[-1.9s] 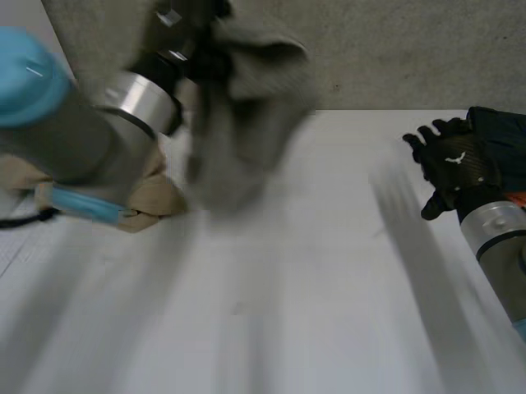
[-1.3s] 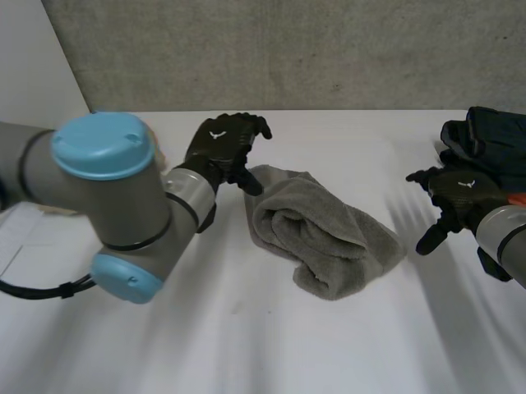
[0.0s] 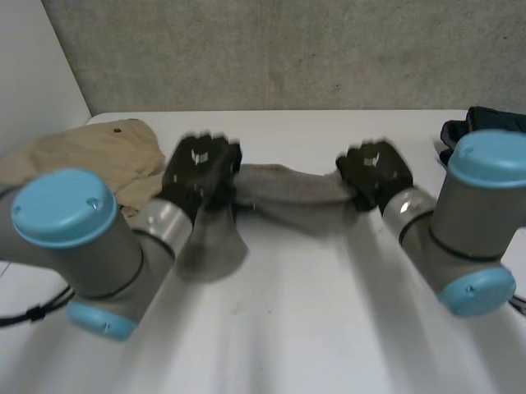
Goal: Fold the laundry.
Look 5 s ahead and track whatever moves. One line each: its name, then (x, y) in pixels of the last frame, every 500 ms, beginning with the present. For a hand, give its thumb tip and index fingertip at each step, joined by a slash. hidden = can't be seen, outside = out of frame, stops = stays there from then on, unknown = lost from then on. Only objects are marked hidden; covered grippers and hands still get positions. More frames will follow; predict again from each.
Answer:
grey towel: (265, 211) (269, 217) (274, 223) (275, 224) (275, 221) (287, 235) (287, 87) (275, 176) (277, 207) (277, 205) (281, 207)
left robot hand: (230, 195)/(238, 164) (214, 210)/(224, 180) (199, 224)/(210, 195) (188, 222)/(199, 194) (182, 208)/(190, 183) (173, 222)/(187, 200) outside (178, 181)/(186, 151) (191, 205)/(203, 160) (193, 260)/(204, 210) (180, 256)/(192, 224)
right robot hand: (358, 204)/(342, 171) (360, 213)/(329, 178) (362, 223)/(316, 186) (357, 215)/(315, 183) (347, 195)/(322, 173) (432, 229)/(407, 209) outside (417, 163)/(403, 138) (400, 222)/(381, 189) (399, 228)/(378, 195) (410, 230)/(388, 199)

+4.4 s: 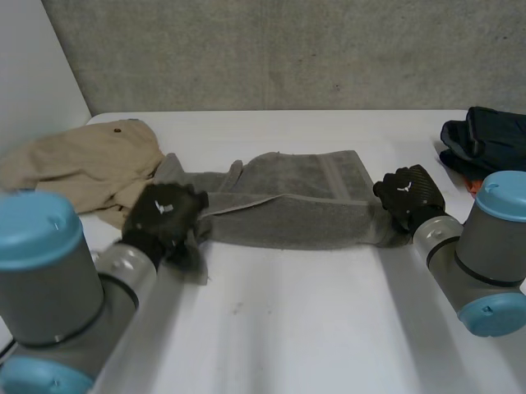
grey towel: (277, 205) (277, 205) (299, 215) (309, 163) (298, 111) (290, 172) (292, 190) stops
left robot hand: (194, 259)/(205, 205) (187, 264)/(201, 230) (148, 225)/(157, 201) (125, 202)/(131, 184) outside (159, 190)/(167, 170) (166, 225)/(173, 196) (150, 243)/(157, 214) (145, 247)/(153, 221) (151, 244)/(159, 219) (152, 223)/(158, 204)
right robot hand: (399, 227)/(378, 194) (398, 233)/(377, 201) (457, 216)/(432, 189) (493, 205)/(464, 182) outside (421, 193)/(405, 166) (422, 240)/(401, 208) (422, 250)/(400, 217) (422, 250)/(400, 217) (422, 250)/(400, 217) (425, 244)/(404, 212)

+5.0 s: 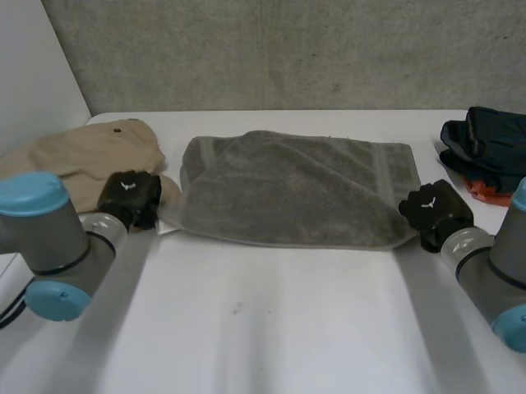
grey towel: (294, 191) (321, 195) (315, 81) (297, 121) (299, 218) (306, 238) (302, 228) (299, 218) (298, 214) (295, 213) (293, 212)
left robot hand: (152, 223)/(158, 204) (86, 166)/(97, 141) outside (154, 209)/(163, 185) (130, 252)/(148, 219) (126, 266)/(150, 221) (147, 240)/(169, 186) (168, 215)/(188, 150) (182, 229)/(204, 163) (159, 209)/(171, 148) (146, 195)/(153, 130)
right robot hand: (425, 244)/(404, 212) (524, 166)/(508, 144) outside (415, 213)/(399, 185) (463, 250)/(437, 219) (485, 269)/(455, 234) (469, 260)/(445, 222) (453, 250)/(434, 210) (445, 252)/(429, 211) (445, 255)/(428, 216) (448, 243)/(433, 216)

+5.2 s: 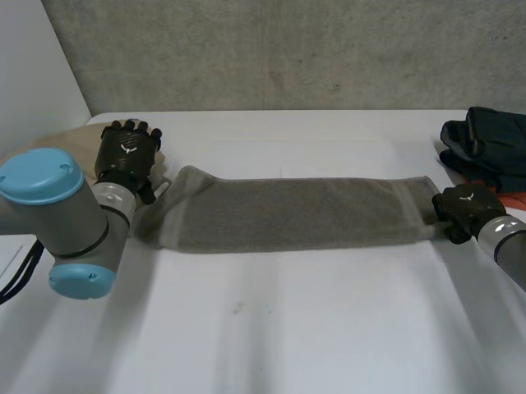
grey towel: (293, 212) (317, 221) (301, 222) (293, 223) (307, 226) (291, 232) (294, 234) (288, 236) (282, 237) (283, 229) (324, 161)
left robot hand: (150, 201)/(159, 133) (139, 200)/(147, 125) (146, 199)/(155, 122) (226, 223)/(247, 150) (217, 221)/(235, 147) (186, 211)/(197, 132) (277, 225)/(293, 153) (252, 262)/(261, 192) (289, 225)/(336, 145) (293, 218)/(347, 136) (283, 193)/(336, 107)
right robot hand: (450, 236)/(437, 215) (413, 192)/(393, 163) (272, 178)/(253, 195) (334, 241)/(310, 207) (376, 227)/(362, 191) (240, 188)/(224, 220) (340, 227)/(322, 156) (349, 246)/(319, 185) (312, 284)/(276, 220) (303, 271)/(271, 221) (333, 174)/(313, 137)

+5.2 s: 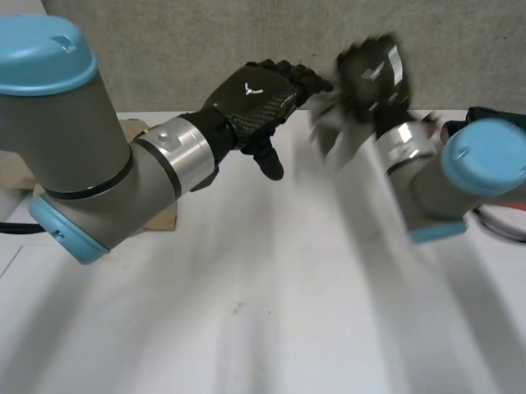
grey towel: (352, 119) (498, 56) (502, 104) (505, 133) stops
khaki shorts: (97, 175) (97, 175) (97, 175) (98, 175) (99, 175) (143, 157) (284, 224) (280, 264) (266, 271) (274, 255) (289, 242)
left robot hand: (277, 176)/(330, 87) (285, 178)/(341, 85) (302, 186)/(362, 89) (262, 192)/(312, 106) (135, 194)/(155, 144) (152, 103)/(160, 76) (225, 158)/(229, 137) (202, 204)/(212, 141) (235, 312)/(251, 237) (228, 286)/(241, 231) (224, 240)/(233, 208)
right robot hand: (353, 117)/(339, 82) (516, 45)/(503, 18) outside outside (392, 242)/(358, 173) (401, 238)/(370, 167) (424, 222)/(404, 149) (419, 246)/(384, 175) (388, 254)/(361, 214) (398, 221)/(376, 192) (413, 187)/(393, 162)

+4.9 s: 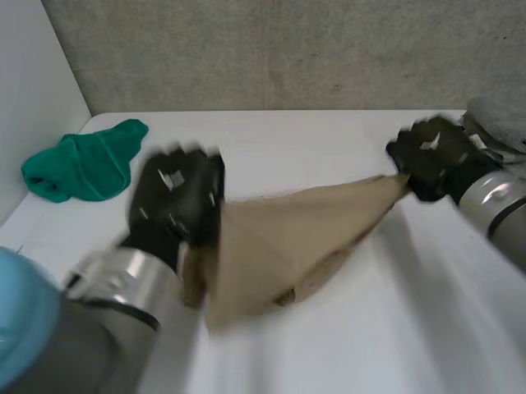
khaki shorts: (284, 240) (312, 250) (340, 260) (361, 265) (350, 251) (344, 244) (342, 242) (341, 238) (334, 223) (307, 229) (304, 240)
left robot hand: (212, 234)/(219, 201) (274, 263)/(287, 235) (337, 293)/(354, 269) (363, 295)/(384, 276) (248, 192)/(259, 180) (226, 199)/(241, 176) (268, 280)/(295, 232) (291, 326)/(324, 264) (241, 252)/(253, 211) (187, 245)/(192, 210) (171, 229)/(180, 163)
right robot hand: (415, 187)/(394, 163) (406, 188)/(388, 162) (396, 189)/(381, 161) (394, 188)/(380, 157) (421, 173)/(403, 143) (441, 192)/(416, 158) (454, 234)/(422, 192) (462, 262)/(428, 218) (442, 239)/(424, 212) (414, 224)/(394, 191) (428, 211)/(407, 151)

